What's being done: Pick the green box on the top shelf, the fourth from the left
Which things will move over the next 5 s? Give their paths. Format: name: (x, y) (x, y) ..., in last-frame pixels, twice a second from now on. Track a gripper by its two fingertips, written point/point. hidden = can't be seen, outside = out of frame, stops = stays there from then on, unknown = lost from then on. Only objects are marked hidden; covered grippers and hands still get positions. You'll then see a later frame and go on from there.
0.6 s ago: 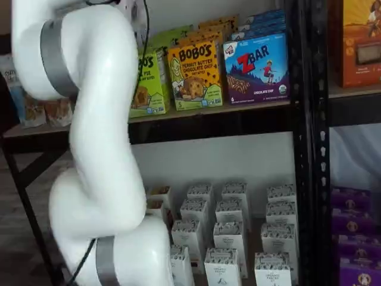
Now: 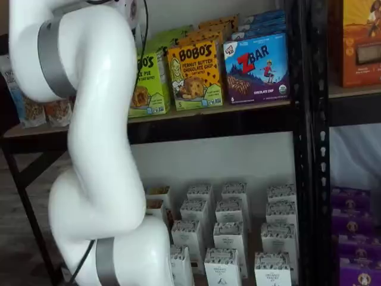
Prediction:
robot gripper: (123, 64)/(136, 61) (129, 65)/(141, 62) (135, 67)/(146, 64) (140, 67)/(151, 64) (141, 68)/(153, 65) (141, 71)/(153, 68) (141, 76)/(152, 73) (141, 79)/(152, 76) (140, 80)/(151, 77) (140, 80)/(149, 78) (141, 80)/(148, 78)

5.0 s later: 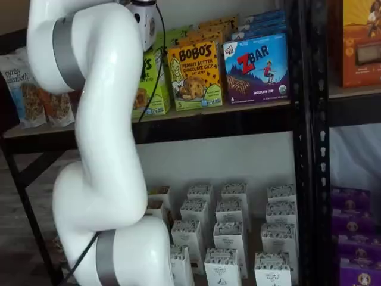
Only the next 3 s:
green Bobo's apple pie box: (146, 83) (145, 83) (144, 83) (142, 83) (136, 85) (131, 86) (131, 87)
robot gripper: (141, 80)/(148, 78) (140, 80)/(147, 78) (139, 79)/(146, 77) (137, 79)/(144, 77) (133, 78)/(139, 76) (128, 78)/(135, 76) (129, 81)/(136, 79)

